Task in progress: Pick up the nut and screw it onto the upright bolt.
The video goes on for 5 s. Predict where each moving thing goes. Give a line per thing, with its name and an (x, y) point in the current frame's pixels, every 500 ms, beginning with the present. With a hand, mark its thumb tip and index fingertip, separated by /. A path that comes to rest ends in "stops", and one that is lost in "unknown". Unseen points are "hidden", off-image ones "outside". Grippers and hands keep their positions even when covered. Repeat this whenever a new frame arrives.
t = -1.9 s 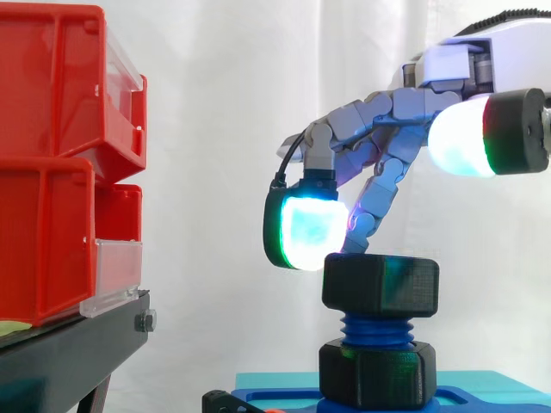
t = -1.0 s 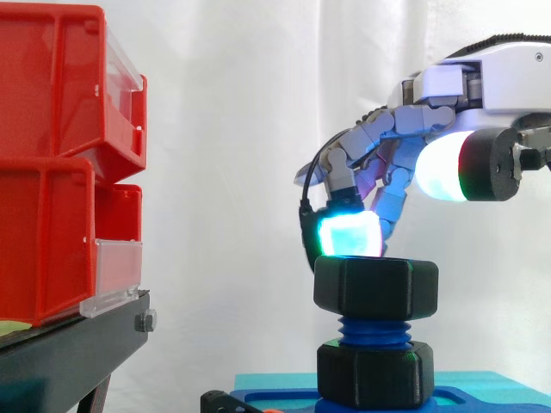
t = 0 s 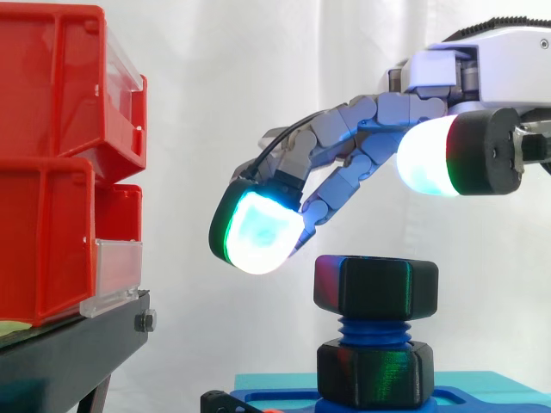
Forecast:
black hexagonal nut: (376, 287) (380, 287) (385, 285) (388, 285) (384, 288) (375, 292) (375, 292) (375, 290) (376, 288) (377, 290) (374, 293)
five-fingered robot hand: (399, 160)/(251, 271) (420, 185)/(276, 301) (427, 196)/(291, 310) (425, 198)/(304, 308) (423, 196)/(333, 299) (417, 188)/(383, 277) (404, 139)/(312, 245) (411, 158)/(299, 271) (418, 172)/(295, 286) (419, 182)/(320, 288) (412, 173)/(339, 274)

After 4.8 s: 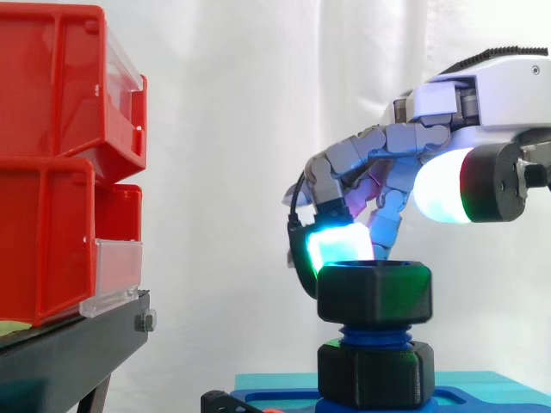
five-fingered robot hand: (416, 190)/(351, 288) (406, 148)/(320, 252) (395, 107)/(288, 216) (390, 157)/(282, 269) (408, 157)/(292, 281) (417, 179)/(295, 291) (423, 192)/(304, 297) (425, 213)/(379, 299) (405, 141)/(335, 247) (391, 140)/(313, 257) (389, 151)/(300, 274)

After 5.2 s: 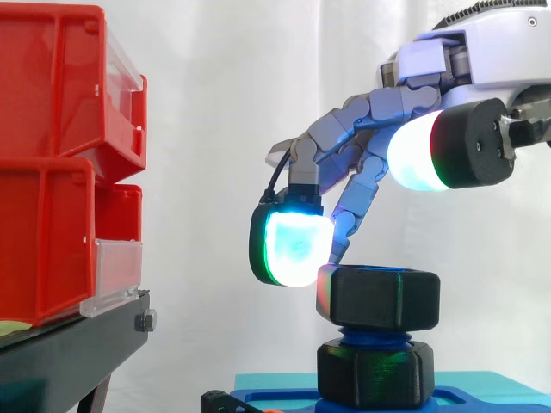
five-fingered robot hand: (391, 158)/(298, 283) (397, 167)/(307, 284) (402, 180)/(337, 288) (406, 182)/(374, 277) (387, 120)/(305, 231) (387, 145)/(277, 269) (398, 157)/(280, 288) (400, 172)/(296, 291) (399, 178)/(316, 289) (395, 154)/(318, 262) (387, 108)/(295, 219)

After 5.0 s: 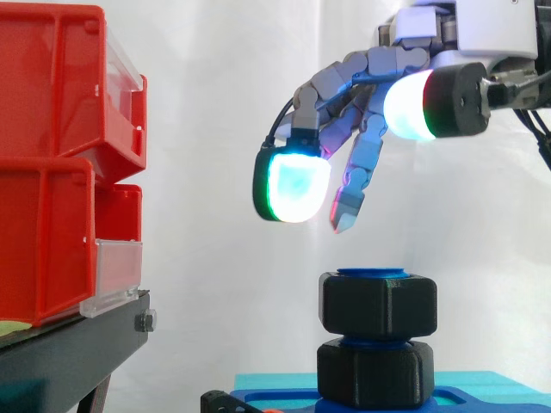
five-fingered robot hand: (387, 108)/(295, 219) (391, 134)/(266, 266) (412, 169)/(283, 294) (413, 185)/(317, 295) (414, 201)/(351, 297) (399, 139)/(313, 245) (402, 142)/(282, 258) (408, 173)/(273, 293) (410, 195)/(288, 310) (407, 192)/(312, 299) (398, 160)/(334, 263)

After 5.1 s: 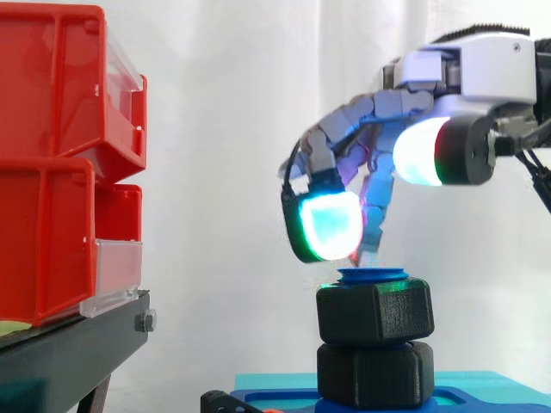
five-fingered robot hand: (396, 154)/(338, 256) (391, 133)/(277, 241) (393, 135)/(242, 249) (400, 163)/(248, 272) (412, 193)/(266, 301) (408, 203)/(295, 308) (408, 210)/(330, 307) (401, 184)/(301, 287) (394, 158)/(272, 266) (397, 164)/(268, 274) (406, 190)/(282, 299)

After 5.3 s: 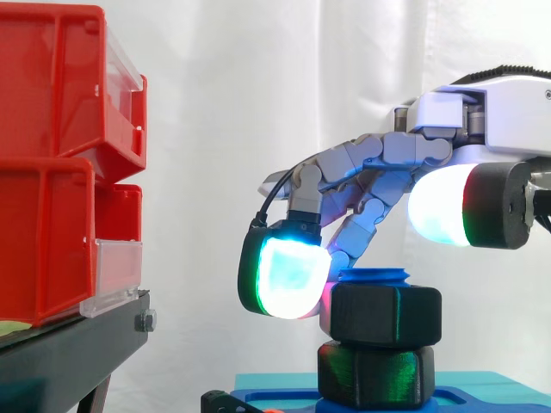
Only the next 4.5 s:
five-fingered robot hand: (412, 206)/(290, 315) (407, 204)/(302, 311) (403, 194)/(315, 304) (401, 170)/(311, 287) (402, 142)/(273, 265) (404, 128)/(248, 256) (409, 142)/(250, 272) (417, 164)/(261, 292) (422, 188)/(282, 308) (426, 210)/(303, 319)

